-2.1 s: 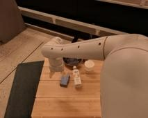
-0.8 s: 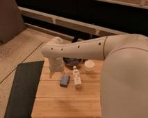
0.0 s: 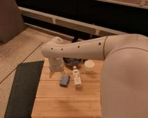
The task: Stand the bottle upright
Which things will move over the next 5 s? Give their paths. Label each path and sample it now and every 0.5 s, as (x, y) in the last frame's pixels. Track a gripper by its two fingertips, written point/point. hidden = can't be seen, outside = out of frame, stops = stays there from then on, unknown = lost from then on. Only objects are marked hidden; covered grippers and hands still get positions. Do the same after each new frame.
robot's right gripper: (52, 77)/(66, 76) (53, 75)/(67, 73) (63, 64)/(76, 62) (66, 61)/(78, 59) (66, 62)/(78, 60) (67, 67)/(79, 66) (68, 66)/(80, 64) (69, 68)/(81, 67) (70, 68)/(81, 67) (68, 70)/(79, 69) (70, 71)/(78, 70)

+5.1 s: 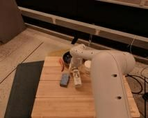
clear plastic bottle with white label: (77, 78) (77, 78) (77, 76) (76, 75) (76, 72) (77, 68) (78, 66) (77, 64) (76, 62) (75, 64) (75, 66)
robot's right gripper: (71, 71)/(78, 70) (74, 70)/(75, 70) (74, 68)/(75, 68) (74, 64)/(75, 64) (74, 60)/(75, 60) (75, 57)/(75, 56) (75, 56)/(76, 56) (74, 54)/(75, 54) (73, 51)/(74, 50) (73, 54)/(74, 54) (72, 56)/(73, 56)

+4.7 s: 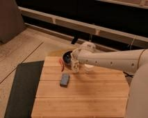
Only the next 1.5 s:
clear plastic bottle with white label: (75, 65) (76, 67) stops
robot's right gripper: (73, 55)/(73, 55) (72, 56)/(73, 56) (70, 58)/(74, 56) (67, 60)/(78, 55)

